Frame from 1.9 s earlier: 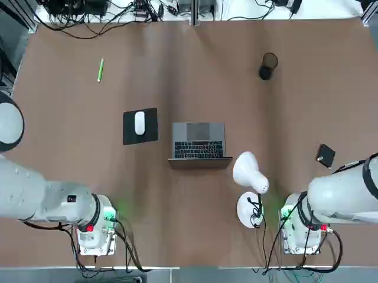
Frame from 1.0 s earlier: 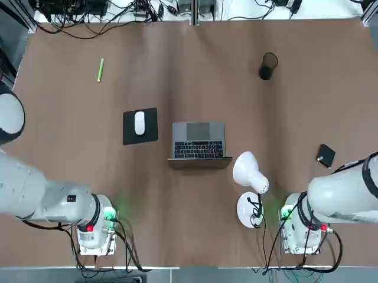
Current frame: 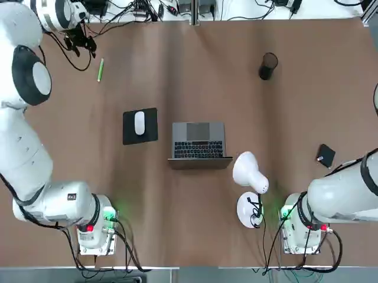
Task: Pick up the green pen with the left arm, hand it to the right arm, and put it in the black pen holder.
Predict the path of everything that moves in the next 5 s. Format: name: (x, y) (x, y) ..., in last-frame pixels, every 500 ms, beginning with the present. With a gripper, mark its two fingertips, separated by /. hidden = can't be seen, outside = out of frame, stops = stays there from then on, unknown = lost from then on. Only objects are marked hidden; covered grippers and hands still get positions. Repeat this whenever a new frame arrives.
green pen: (100, 70) (100, 70) (100, 70) (100, 70) (100, 70) (99, 57) (98, 40) (119, 25) (140, 11) (160, 4) (180, 7)
left gripper: (79, 56)/(94, 57) (86, 67)/(100, 68) (90, 75)/(104, 76) (93, 78)/(103, 79) (97, 79)/(101, 80) (97, 66)/(100, 66) (96, 50)/(99, 50) (114, 35)/(118, 34) (133, 20)/(136, 19) (151, 13)/(154, 12) (169, 18)/(172, 16)

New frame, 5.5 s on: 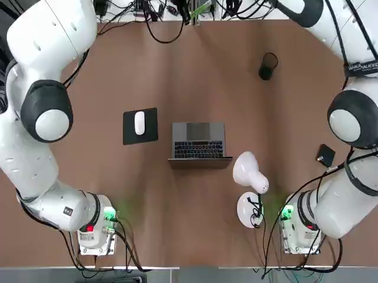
green pen: (200, 11) (201, 11) (202, 11) (203, 10) (202, 9) (203, 8) (206, 6) (222, 6) (250, 6) (268, 11) (270, 24)
left gripper: (187, 22)/(189, 19) (189, 23)/(191, 19) (191, 23)/(193, 19) (192, 23)/(194, 19) (191, 22)/(194, 18) (193, 23)/(196, 16) (194, 22)/(197, 15) (194, 23)/(197, 16) outside outside outside
right gripper: (228, 13)/(227, 2) (222, 12)/(221, 2) (216, 12)/(215, 1) (212, 9)/(211, 1) (211, 5)/(209, 2) (211, 4)/(209, 1) (212, 4)/(210, 1) outside outside outside (272, 14)/(272, 10)

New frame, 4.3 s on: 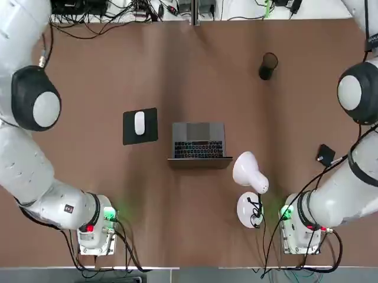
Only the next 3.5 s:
green pen: (268, 6) (269, 19) (271, 30) (272, 40) (272, 49) (272, 56) (269, 60) (268, 62)
right gripper: outside outside (272, 17)/(272, 14) (273, 27)/(273, 24) (273, 37)/(273, 33) (274, 38)/(276, 35) (276, 27)/(285, 24) (278, 17)/(292, 16)

